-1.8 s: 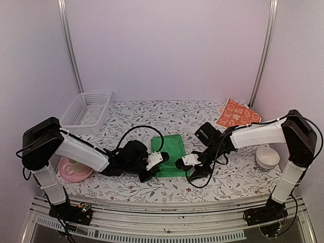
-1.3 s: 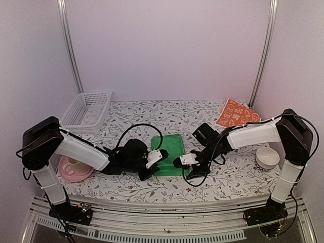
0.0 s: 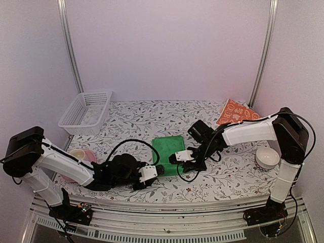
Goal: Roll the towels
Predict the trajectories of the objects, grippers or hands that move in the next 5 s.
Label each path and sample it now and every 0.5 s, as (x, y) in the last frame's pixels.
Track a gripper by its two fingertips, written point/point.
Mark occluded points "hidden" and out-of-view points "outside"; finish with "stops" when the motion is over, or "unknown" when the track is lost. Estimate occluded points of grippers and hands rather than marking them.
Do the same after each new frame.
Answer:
robot's left gripper: (153, 168)/(156, 178) (161, 173)/(162, 184) (163, 173)/(164, 185) (165, 178)/(165, 179) (165, 176)/(165, 177) (165, 175)/(165, 176) (165, 175)/(165, 175) (160, 166)/(163, 174) (148, 157)/(154, 175) (157, 167)/(159, 180) (165, 166)/(166, 178)
robot's right gripper: (184, 171)/(183, 170) (188, 174)/(187, 173) (188, 174)/(187, 173) (189, 175)/(188, 172) (195, 173)/(191, 161) (193, 181)/(186, 169) (190, 180)/(185, 168) (188, 178)/(184, 167) (185, 173)/(183, 167) stops

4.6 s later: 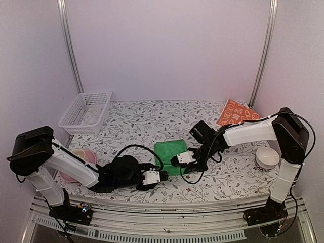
robot's left gripper: (159, 168)/(160, 180) (166, 167)/(167, 178) (165, 169)/(165, 180) (165, 165)/(166, 174) (165, 166)/(166, 173) (165, 166)/(166, 173) (165, 166)/(166, 173) (168, 167)/(168, 171) stops
robot's right gripper: (185, 173)/(183, 169) (185, 173)/(184, 169) (186, 172)/(184, 169) (186, 172)/(185, 168) (186, 172)/(185, 168) (186, 173)/(184, 167) (186, 173)/(184, 167) (191, 170)/(188, 159) (195, 169)/(192, 154) (190, 175)/(185, 161) (189, 174)/(185, 161)

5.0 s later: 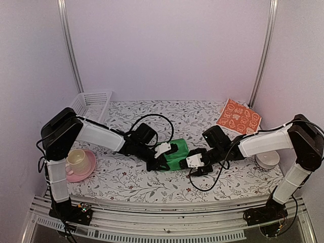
green towel: (175, 155) (175, 155) (174, 155) (173, 155) (172, 156) (172, 161) (172, 164) (172, 163) (171, 162) (170, 159) (170, 157)
robot's left gripper: (168, 167)/(169, 169) (168, 167)/(169, 169) (168, 167)/(168, 169) (166, 165)/(167, 172) (156, 154)/(160, 172) (163, 163)/(164, 180) (167, 168)/(167, 180) (167, 172)/(167, 174) (165, 168)/(165, 169) (164, 165)/(165, 166) (164, 164)/(164, 165)
robot's right gripper: (189, 175)/(185, 161) (188, 173)/(184, 159) (187, 170)/(185, 160) (184, 165)/(183, 161) (184, 165)/(183, 162) (184, 170)/(182, 167) (183, 174)/(182, 171) (184, 174)/(182, 171) (190, 174)/(185, 163) (188, 174)/(183, 161) (185, 170)/(182, 157)

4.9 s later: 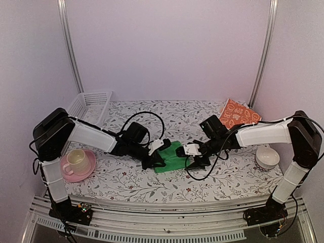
green towel: (170, 157) (170, 157) (169, 156) (167, 157) (166, 164) (168, 167) (169, 168) (168, 166) (167, 165) (164, 164) (162, 163)
robot's left gripper: (164, 164)/(164, 165) (164, 164)/(164, 164) (162, 161)/(163, 163) (150, 153)/(156, 164) (160, 161)/(164, 173) (163, 170)/(163, 172) (164, 172)/(164, 173) (162, 171)/(162, 171) (162, 171)/(162, 171) (158, 168)/(160, 170) (146, 163)/(154, 171)
robot's right gripper: (185, 170)/(182, 156) (183, 171)/(181, 159) (180, 165)/(179, 157) (180, 165)/(179, 161) (179, 171)/(178, 168) (180, 173)/(179, 169) (188, 173)/(185, 162) (187, 176)/(181, 162) (184, 178)/(179, 164) (178, 174)/(175, 162) (173, 167)/(172, 164)

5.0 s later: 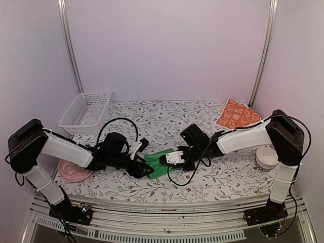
green towel: (162, 163) (164, 170) (165, 172) (166, 174) (167, 175) (163, 173) (160, 171) (156, 169) (155, 167) stops
robot's left gripper: (145, 162)/(153, 171) (148, 166)/(155, 181) (156, 174)/(162, 188) (159, 177)/(162, 182) (160, 179)/(161, 181) (154, 177)/(156, 178) (155, 177)/(156, 178) (150, 173)/(153, 176) (140, 164)/(148, 171) (144, 161)/(153, 168) (150, 166)/(152, 167)
robot's right gripper: (173, 167)/(172, 164) (175, 172)/(174, 169) (176, 175)/(175, 172) (176, 175)/(175, 172) (182, 180)/(177, 166) (182, 180)/(175, 164) (177, 185)/(171, 170) (170, 179)/(167, 165) (167, 175)/(164, 162) stops

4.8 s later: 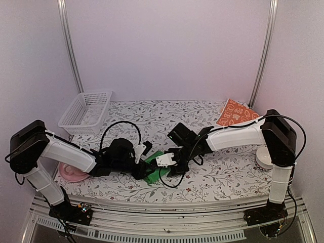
green towel: (156, 167) (153, 164) (152, 162) (151, 160) (151, 159) (151, 160) (151, 161) (151, 162) (151, 162) (150, 162) (140, 144)
robot's left gripper: (149, 166)/(154, 170) (147, 164)/(148, 164) (144, 162)/(145, 162) (144, 162)/(146, 162) (142, 161)/(146, 162) (135, 157)/(146, 161) (145, 158)/(153, 162) (146, 161)/(154, 164) (148, 160)/(155, 164) (151, 161)/(152, 162) (142, 141)/(142, 141)
robot's right gripper: (168, 176)/(164, 164) (170, 175)/(164, 160) (166, 169)/(158, 154) (164, 166)/(157, 154) (160, 159)/(157, 155) (160, 159)/(158, 156) (160, 160)/(158, 157) (161, 161)/(158, 157) (160, 160)/(158, 157) (162, 162)/(158, 154) (168, 148)/(164, 126)

